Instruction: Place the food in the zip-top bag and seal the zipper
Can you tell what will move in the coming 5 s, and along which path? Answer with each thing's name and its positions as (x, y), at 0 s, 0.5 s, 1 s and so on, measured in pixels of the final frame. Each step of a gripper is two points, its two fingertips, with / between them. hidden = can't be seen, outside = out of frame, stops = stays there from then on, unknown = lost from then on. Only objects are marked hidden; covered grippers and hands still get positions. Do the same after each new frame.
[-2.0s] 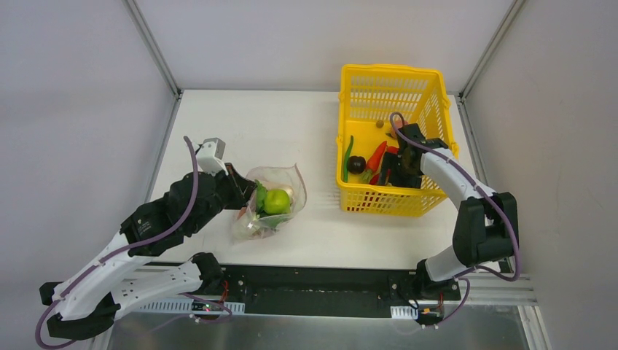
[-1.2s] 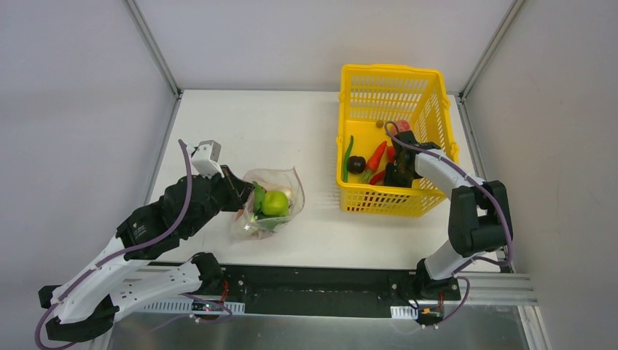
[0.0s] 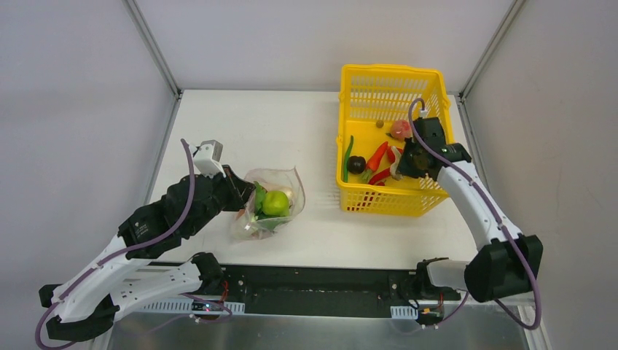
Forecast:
white garlic bulb: (396, 164) (380, 144) (319, 167) (280, 194) (271, 205) (265, 208) (267, 214) (271, 218) (274, 218) (275, 217) (274, 211)
robot's right gripper: (399, 171)/(400, 171) (381, 148)/(381, 149) (324, 169)/(324, 169) (281, 194)/(283, 192) (271, 208)/(277, 203) (272, 209)/(274, 207) (264, 204)/(268, 201) (264, 207)/(265, 205) (271, 207)/(280, 201) (276, 223)/(287, 215) (284, 223)/(284, 223)

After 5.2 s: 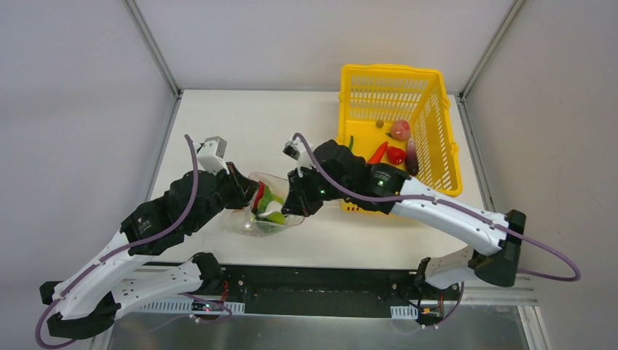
white garlic bulb: (273, 209) (263, 205) stops
robot's right gripper: (283, 210)/(283, 210) (268, 202)/(268, 202) (272, 201)/(284, 189) (317, 166)/(336, 157) (365, 140)/(389, 144) (366, 142)/(389, 150) (361, 143)/(379, 149) (352, 153)/(372, 157) (352, 160)/(370, 163) stops

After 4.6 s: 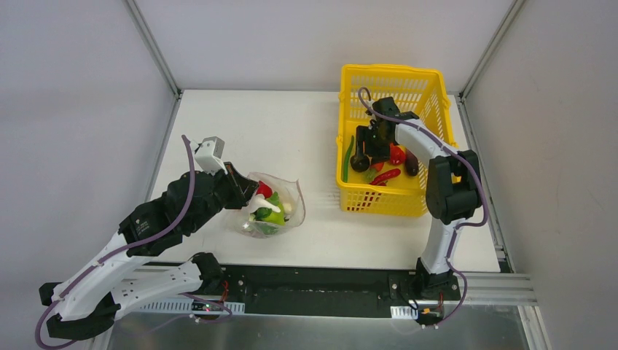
dark purple round fruit: (359, 162) (359, 163) (358, 163) (358, 162) (359, 162) (359, 160) (361, 143) (365, 128) (366, 124) stops
robot's right gripper: (355, 161)/(371, 162) (353, 162)/(369, 164) (354, 166)/(368, 167) (360, 160)/(367, 161) (351, 156)/(370, 159) (354, 165)/(368, 166) (357, 158)/(367, 159) (355, 140)/(377, 143) (362, 118)/(383, 123) (357, 123)/(375, 126) (358, 121)/(374, 123)

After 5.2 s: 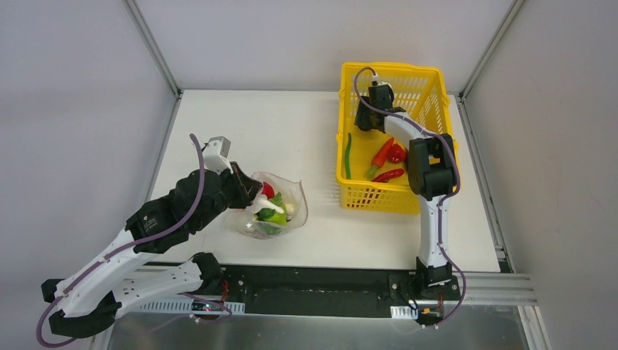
dark purple round fruit: (365, 122) (369, 119) (356, 132) (330, 157) (289, 194) (278, 192) (275, 186) (277, 191) (286, 202) (295, 220) (297, 209)
robot's right gripper: (359, 121)/(373, 124) (362, 123)/(376, 126) (368, 118)/(381, 122) (326, 157)/(334, 154) (279, 208)/(289, 197) (275, 195)/(289, 183) (265, 198)/(278, 184) (263, 199)/(283, 178) (276, 192)/(296, 171) (303, 204)/(317, 197) (304, 189)/(304, 189)

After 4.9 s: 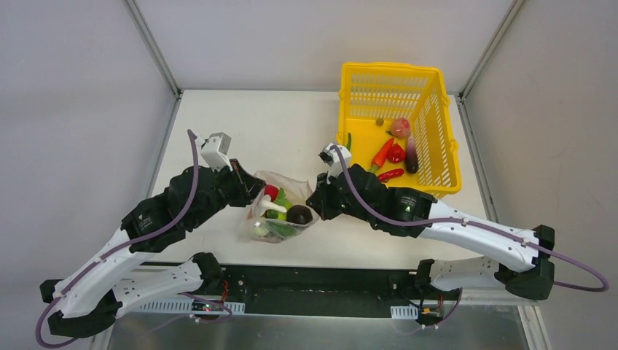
clear zip-top bag: (280, 207) (289, 203) (301, 212) (313, 222) (322, 225) (325, 221) (319, 218) (311, 209) (304, 201) stops
white garlic bulb: (270, 205) (282, 209) (299, 224) (315, 239) (327, 244) (331, 239) (325, 237) (318, 227) (318, 217) (319, 215) (320, 221)
dark purple round fruit: (299, 216) (303, 208) (318, 219) (333, 231) (343, 234) (345, 227) (339, 223) (330, 208) (323, 184) (322, 180) (323, 188)
robot's left gripper: (266, 181)/(266, 181) (274, 183)/(278, 185) (242, 175)/(266, 186) (234, 165)/(262, 183) (283, 179)/(297, 212) (306, 187)/(311, 204) (302, 189)/(303, 189) (289, 177)/(289, 178) (280, 175)/(280, 175) (279, 178)/(280, 178) (280, 185)/(281, 186)
robot's right gripper: (307, 200)/(307, 200) (298, 144)/(298, 144) (300, 160)/(300, 160) (306, 178)/(306, 178) (316, 195)/(316, 195) (309, 192)/(309, 192) (304, 187)/(304, 183) (327, 180)/(339, 160) (340, 213)/(349, 195) (345, 194)/(359, 177) (344, 200)/(355, 190)

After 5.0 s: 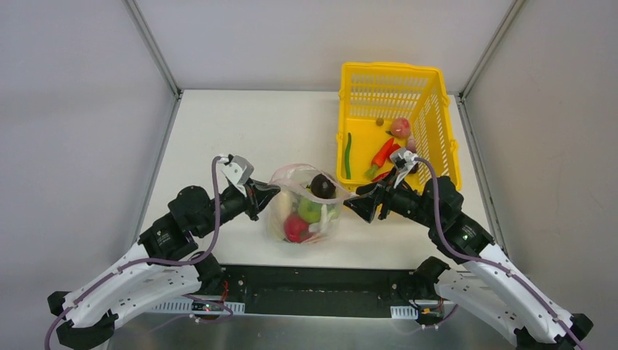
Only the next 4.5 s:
clear zip-top bag: (305, 204) (304, 206) (304, 205) (298, 207) (298, 206) (298, 206) (298, 206) (297, 207) (296, 209) (294, 211)
robot's left gripper: (280, 186)/(280, 186) (278, 187)/(278, 187) (276, 186)/(276, 187) (269, 188)/(269, 188) (269, 187)/(269, 187) (269, 187)/(269, 187) (269, 187)/(269, 187) (266, 187)/(266, 188) (256, 187)/(257, 188) (238, 177)/(261, 191)
robot's right gripper: (344, 200)/(355, 190) (340, 208)/(344, 201) (340, 203)/(340, 201) (339, 193)/(345, 184) (333, 206)/(341, 193) (331, 201)/(335, 189) (331, 196)/(331, 194) stops

